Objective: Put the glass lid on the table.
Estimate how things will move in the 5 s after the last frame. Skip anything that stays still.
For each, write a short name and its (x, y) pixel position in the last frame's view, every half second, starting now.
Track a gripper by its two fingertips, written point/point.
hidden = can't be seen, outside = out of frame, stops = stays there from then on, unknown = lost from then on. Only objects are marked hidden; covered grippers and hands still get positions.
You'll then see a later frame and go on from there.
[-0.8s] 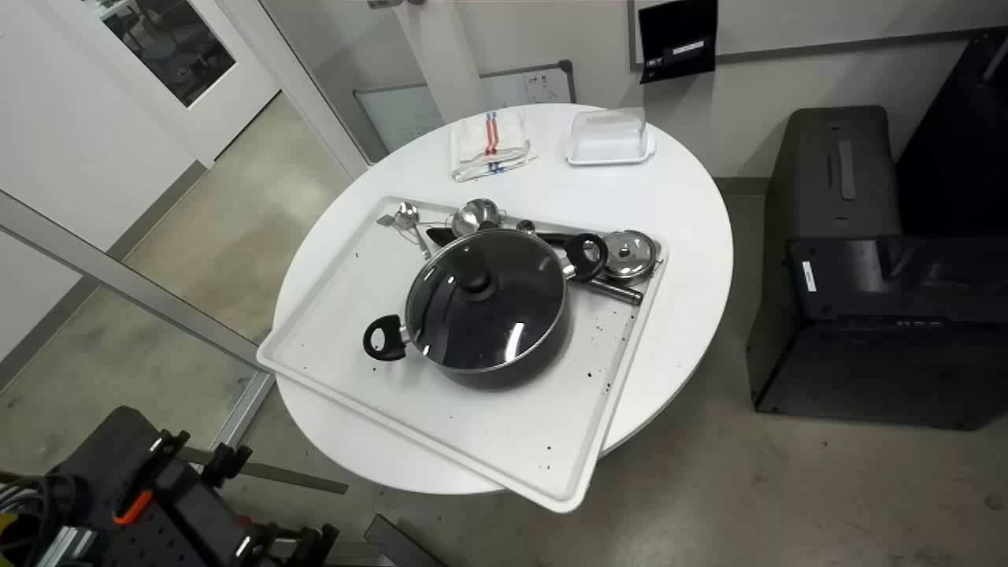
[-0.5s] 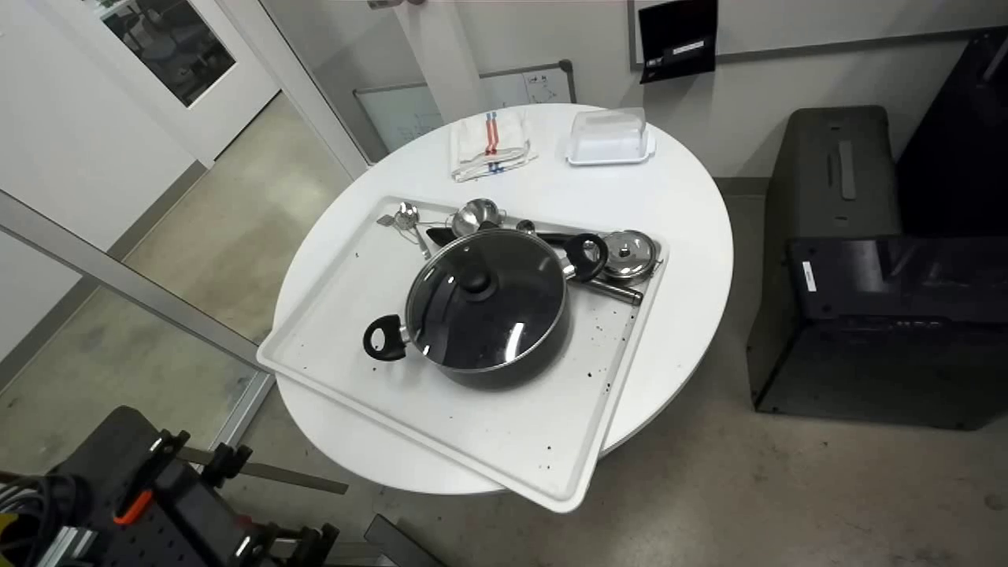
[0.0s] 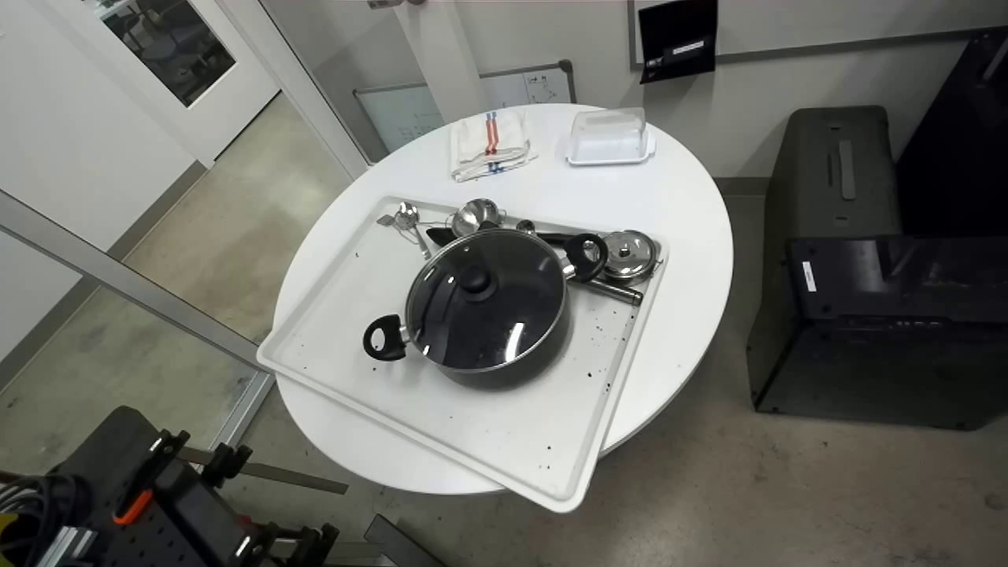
gripper: outside outside (239, 98)/(197, 73) (366, 184)/(321, 159) (446, 218)/(400, 196) (476, 252)/(431, 233) (482, 267)/(440, 251) (487, 286)/(446, 269) (496, 292)/(455, 275) (493, 291)/(467, 280) (491, 289)/(469, 280)

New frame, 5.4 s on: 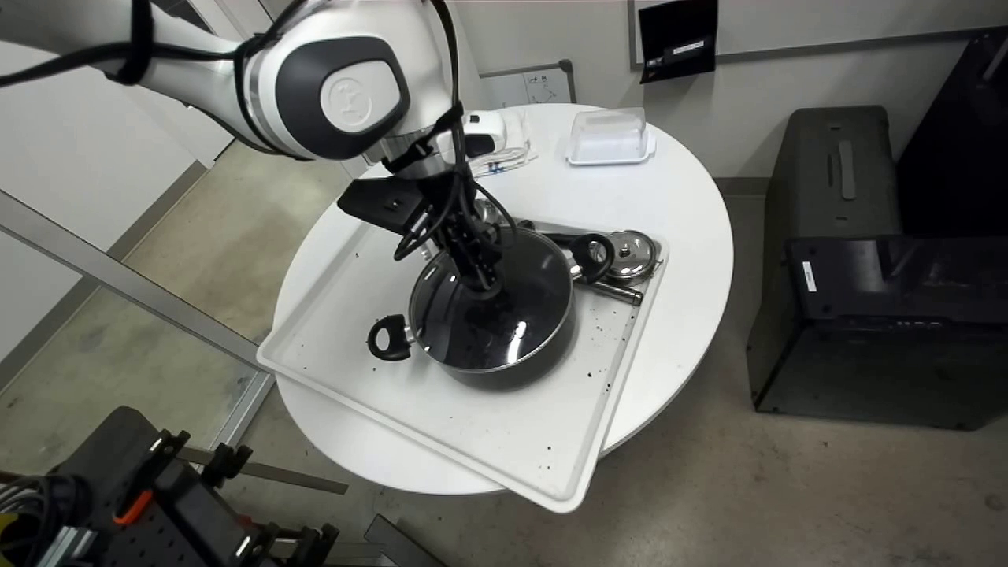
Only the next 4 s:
glass lid with black knob: (491, 299) (486, 284) (451, 280) (398, 279) (352, 283) (339, 297) (348, 312) (364, 319) (375, 322)
gripper: (493, 287)/(471, 278) (489, 270)/(467, 261) (451, 260)/(429, 258) (392, 258)/(374, 261) (340, 260)/(325, 266) (328, 278)/(313, 285) (341, 294)/(326, 300) (358, 304)/(342, 310) (370, 306)/(355, 311)

